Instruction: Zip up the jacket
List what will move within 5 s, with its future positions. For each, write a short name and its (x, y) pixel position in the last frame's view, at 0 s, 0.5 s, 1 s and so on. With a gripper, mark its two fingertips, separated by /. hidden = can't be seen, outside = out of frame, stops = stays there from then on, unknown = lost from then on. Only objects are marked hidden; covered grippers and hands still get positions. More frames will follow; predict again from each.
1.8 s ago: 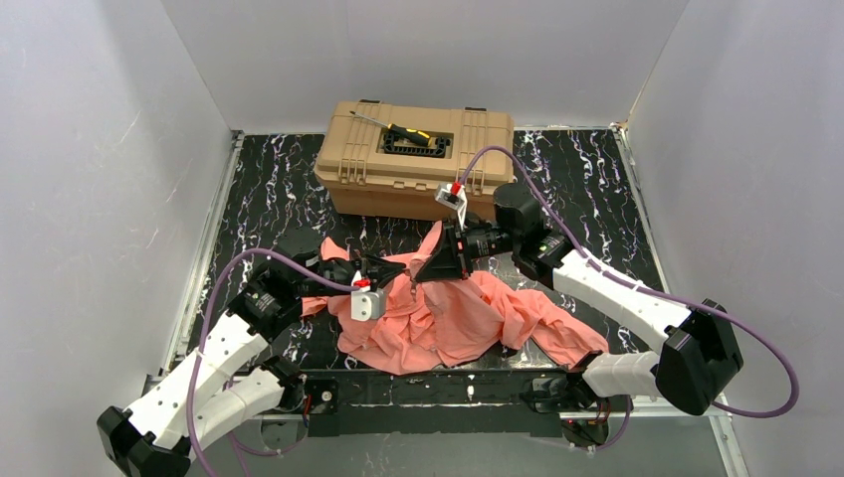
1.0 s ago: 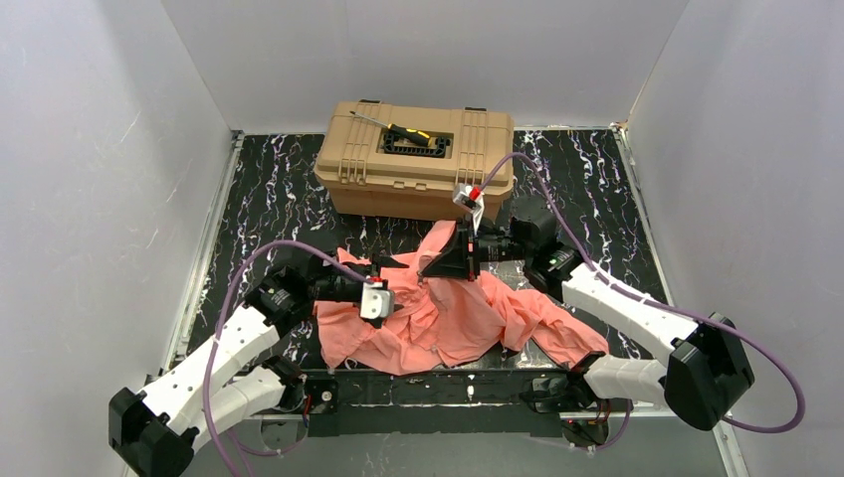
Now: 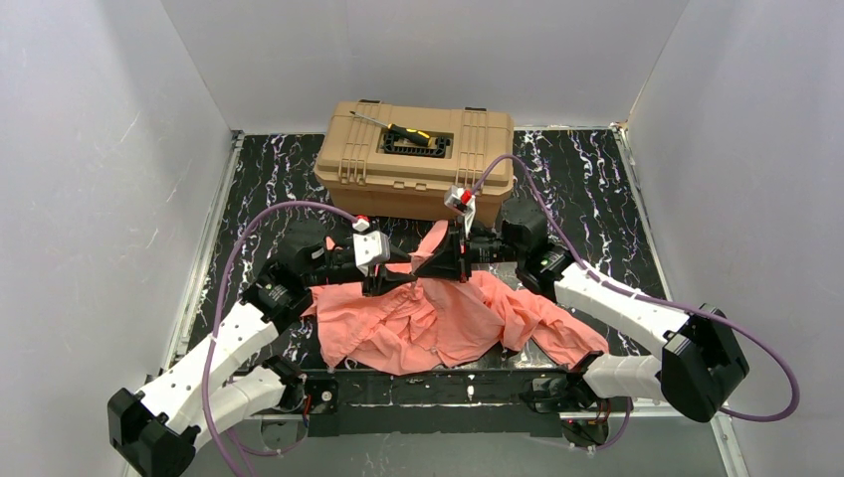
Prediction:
robot's left gripper: (415, 260)/(418, 276) (416, 258)/(416, 261) (413, 252)/(413, 255) (413, 253)/(414, 256) (410, 244)/(410, 247) (410, 245)/(410, 247) (407, 236)/(413, 257) (412, 251)/(415, 270) (413, 249)/(417, 271) (418, 254)/(418, 257) (415, 254)/(416, 257)
robot's right gripper: (415, 271)/(415, 271) (419, 268)/(419, 267) (424, 284)/(424, 266) (410, 269)/(409, 243) (408, 260)/(409, 251) (407, 271)/(408, 257) (414, 261)/(414, 261) (416, 264)/(416, 264) (416, 267)/(416, 267) (416, 266)/(416, 266) (430, 253)/(430, 250)

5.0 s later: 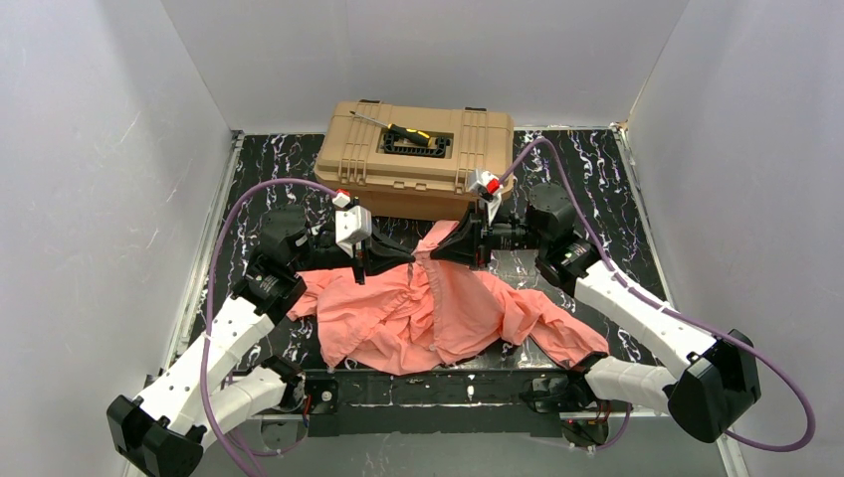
robot's left gripper: (415, 254)/(416, 257) (412, 255)/(413, 258) (412, 256)/(413, 259) (412, 256)/(412, 259) (412, 255)/(412, 258) (412, 255)/(412, 258) (411, 254)/(412, 257) (410, 247)/(414, 276) (412, 271)/(411, 301) (409, 283)/(408, 296) (408, 286)/(408, 289)
robot's right gripper: (430, 253)/(430, 251) (442, 273)/(442, 266) (415, 247)/(417, 215) (412, 271)/(410, 245) (412, 273)/(411, 252) (412, 269)/(413, 249) (411, 259)/(411, 259) (439, 279)/(439, 279) (454, 286)/(454, 286) stops

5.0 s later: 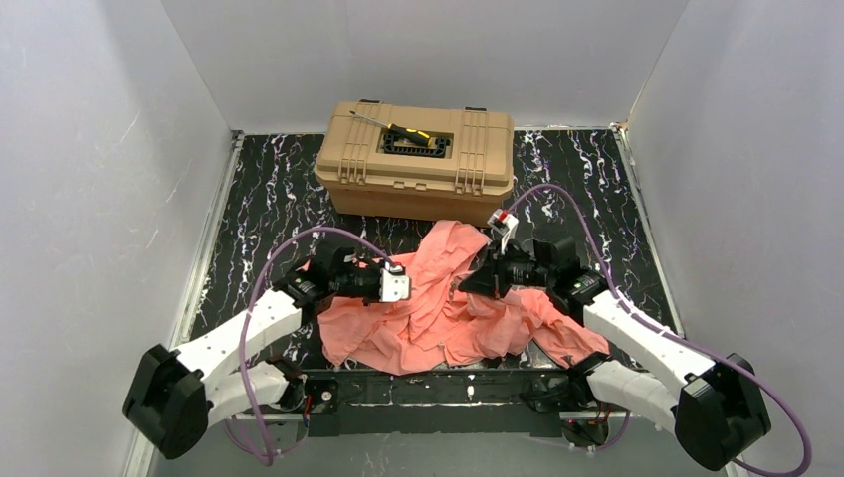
salmon pink jacket: (446, 314) (448, 310) (448, 301) stops
robot's left gripper: (408, 286)/(408, 289) (407, 259)/(407, 262) (409, 218)/(409, 221) stops
robot's right gripper: (459, 285)/(459, 285) (444, 269)/(444, 269) (432, 239)/(432, 239) (433, 237)/(433, 237) (438, 230)/(438, 230) (435, 233)/(435, 233) stops

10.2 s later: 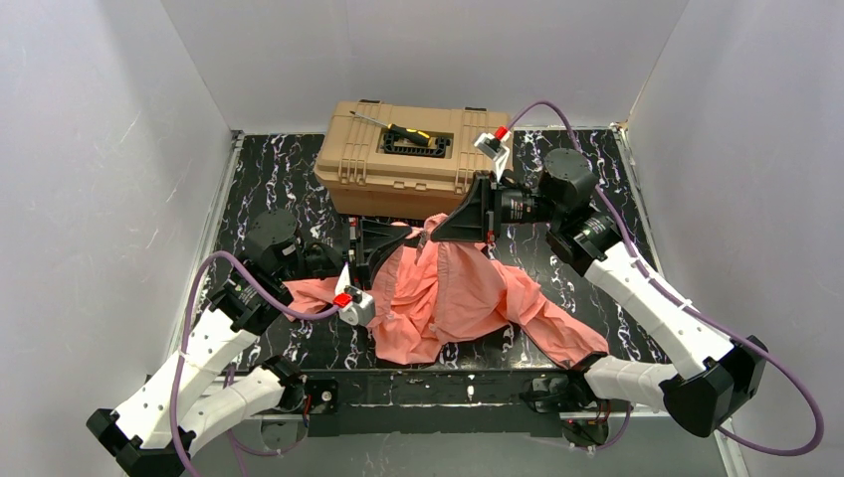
robot's left gripper: (412, 230)/(412, 233) (413, 234)/(413, 237) (411, 235)/(411, 238) (411, 260)/(411, 264) (415, 251)/(414, 288) (430, 235)/(431, 255) (438, 239)/(439, 249) (438, 237)/(438, 248) (438, 232)/(438, 235) (436, 222)/(437, 225) (434, 220)/(435, 223)
robot's right gripper: (430, 234)/(430, 234) (433, 243)/(433, 243) (436, 250)/(436, 250) (436, 254)/(436, 254) (441, 257)/(441, 257) (440, 253)/(440, 253) (440, 247)/(440, 247) (440, 246)/(440, 246) (441, 244)/(441, 243) (435, 246)/(441, 219) (429, 231)/(430, 222)

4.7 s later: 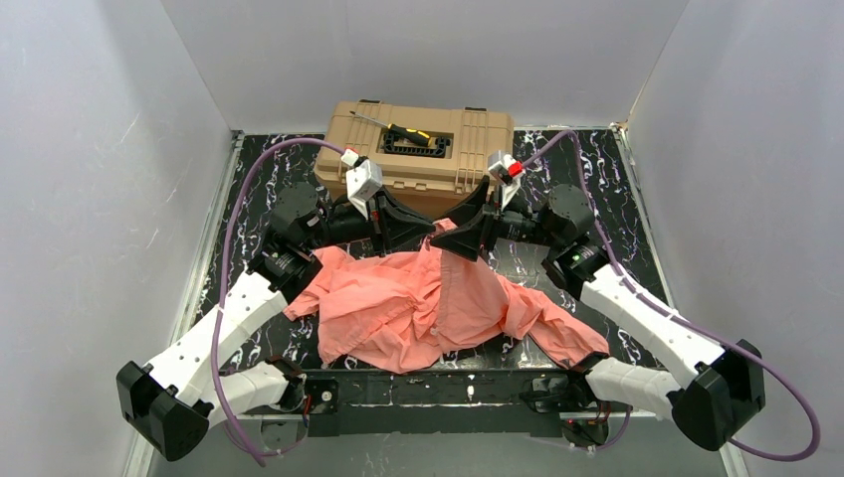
robot's left gripper: (435, 222)/(436, 225) (434, 219)/(435, 222) (418, 208)/(427, 239) (426, 266)/(422, 293) (422, 290)/(415, 314) (419, 294)/(416, 302) (414, 284)/(413, 287) (412, 253)/(412, 255) (415, 247)/(414, 249) (414, 252)/(414, 254) (413, 256)/(413, 258)
robot's right gripper: (430, 239)/(434, 219) (430, 228)/(430, 228) (437, 238)/(437, 238) (464, 270)/(464, 270) (463, 273)/(463, 273) (463, 270)/(463, 270) (459, 273)/(459, 273) (445, 257)/(445, 257) (430, 262)/(430, 262) (429, 269)/(429, 269) (430, 269)/(430, 269)

